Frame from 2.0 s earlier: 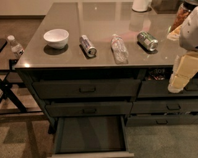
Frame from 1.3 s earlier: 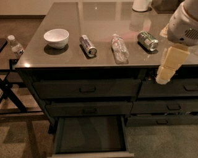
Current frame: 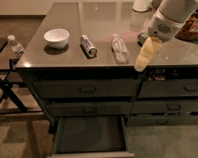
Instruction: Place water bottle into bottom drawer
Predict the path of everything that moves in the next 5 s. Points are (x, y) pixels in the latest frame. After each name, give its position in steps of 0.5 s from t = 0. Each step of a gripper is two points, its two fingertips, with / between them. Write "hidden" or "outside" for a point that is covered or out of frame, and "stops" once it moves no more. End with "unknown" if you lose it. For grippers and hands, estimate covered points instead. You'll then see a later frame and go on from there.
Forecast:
clear plastic water bottle: (120, 48) (120, 48) (120, 48) (120, 48) (120, 48) (120, 48) (120, 48) (120, 48) (120, 48) (119, 48) (115, 47)
robot gripper: (138, 69)/(150, 35) (133, 65)/(147, 34) (127, 61)/(144, 34) (119, 56)/(140, 37) (114, 53)/(138, 38) (111, 52)/(136, 39) (108, 53)/(134, 40) (106, 54)/(132, 42) (105, 55)/(130, 43) (109, 56)/(127, 46) (112, 55)/(124, 48)

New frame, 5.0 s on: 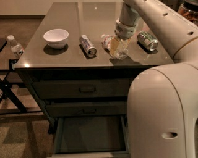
clear plastic water bottle: (115, 47) (114, 47) (117, 46) (121, 45) (122, 47) (129, 55) (135, 64) (137, 68) (142, 79) (145, 90) (138, 100)
robot gripper: (112, 55)/(124, 48) (113, 55)/(124, 48) (114, 54)/(127, 47) (119, 54)/(130, 47) (121, 56)/(132, 49) (127, 65)/(138, 57) (134, 74)/(144, 65) (135, 78)/(146, 69) (140, 90)/(152, 80) (143, 102)/(154, 91) (136, 111)/(147, 102)

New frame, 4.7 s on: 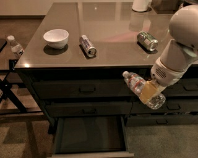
clear plastic water bottle: (145, 90) (135, 105) (129, 116) (124, 124) (120, 132) (117, 138) (116, 139) (112, 141) (110, 143) (108, 143) (105, 144)
robot gripper: (143, 102)/(154, 91) (133, 116)/(143, 107) (126, 125)/(137, 118) (121, 133)/(132, 126) (116, 140)/(127, 135) (113, 145)/(124, 140) (112, 146)/(123, 142) (107, 148)/(118, 145) (106, 148)/(116, 146) (104, 149)/(114, 147) (100, 148)/(110, 148)

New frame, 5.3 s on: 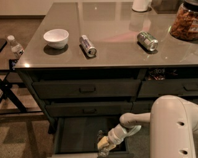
clear plastic water bottle: (103, 144) (101, 142) (100, 140) (99, 138) (99, 137) (98, 136) (98, 135) (98, 135) stops
robot gripper: (98, 148)/(108, 148) (97, 146)/(106, 147) (95, 144)/(104, 146) (94, 142)/(102, 144) (94, 141)/(102, 143) (93, 140)/(102, 142) (93, 139)/(101, 142) (92, 139)/(101, 142) (91, 139)/(100, 142) stops

